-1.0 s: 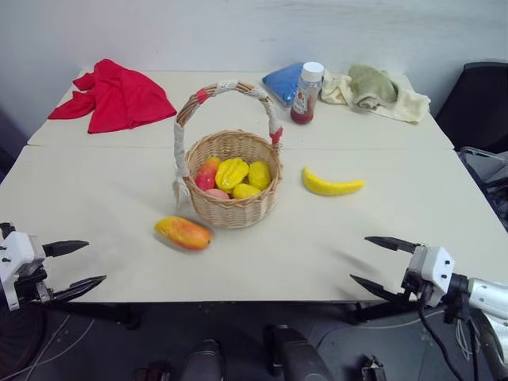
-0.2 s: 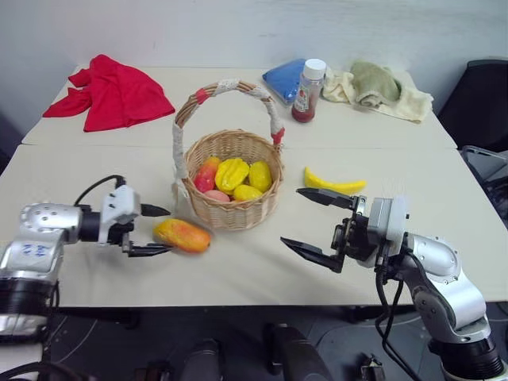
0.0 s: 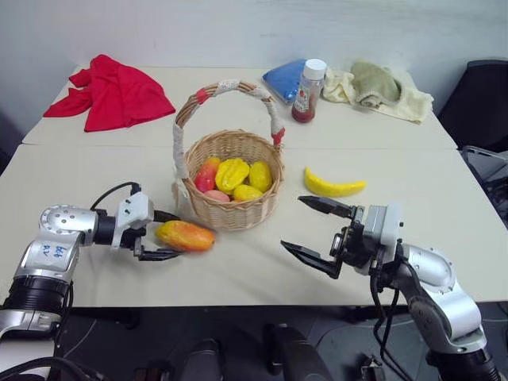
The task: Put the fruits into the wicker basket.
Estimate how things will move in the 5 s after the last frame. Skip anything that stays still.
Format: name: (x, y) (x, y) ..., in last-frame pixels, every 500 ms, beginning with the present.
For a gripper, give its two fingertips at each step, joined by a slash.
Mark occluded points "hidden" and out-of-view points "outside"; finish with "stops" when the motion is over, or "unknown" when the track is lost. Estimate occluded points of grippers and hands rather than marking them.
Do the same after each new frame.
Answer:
orange-yellow mango: (186, 236) (182, 227) (222, 155) (245, 180) (243, 180) (241, 181) (241, 182) (241, 183) (241, 185) (287, 188) (360, 193)
yellow banana: (330, 184) (330, 184) (329, 184) (321, 182) (300, 179) (280, 175) (231, 156) (223, 168) (215, 179) (265, 180) (348, 176)
wicker basket: (231, 167) (231, 167) (230, 167) (223, 167) (219, 167) (214, 167) (213, 168) (213, 168) (213, 168) (266, 165) (352, 157)
left gripper: (181, 219)/(182, 253) (165, 227)/(173, 250) (198, 168)/(215, 189) (186, 185)/(201, 224) (177, 194)/(192, 233) (169, 203)/(183, 242) (165, 203)/(180, 242) (158, 202)/(176, 238) (151, 201)/(171, 235) (165, 195)/(183, 229) (190, 184)/(202, 218)
right gripper: (298, 198)/(280, 241) (328, 200)/(304, 235) (357, 176)/(329, 205) (347, 163)/(326, 192) (316, 170)/(303, 193) (285, 177)/(279, 195) (237, 152)/(231, 173) (238, 140)/(230, 164) (238, 129)/(229, 156) (291, 126)/(285, 142) (384, 120)/(380, 125)

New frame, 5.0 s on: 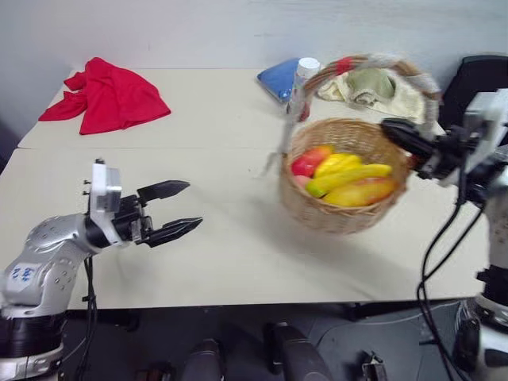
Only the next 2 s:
orange-yellow mango: (360, 193) (391, 179) (387, 179) (389, 176) (383, 176)
yellow banana: (348, 176) (391, 167) (388, 171) (389, 164) (389, 166)
wicker basket: (352, 157) (396, 155) (398, 160) (412, 167) (407, 164)
left gripper: (190, 184)/(202, 218) (211, 177)/(221, 212) (211, 177)/(221, 212) (171, 221)/(182, 255) (164, 229)/(176, 262)
right gripper: (384, 120)/(380, 125) (433, 131)/(429, 137) (465, 141)/(420, 161) (428, 214)/(403, 252) (371, 228)/(359, 268)

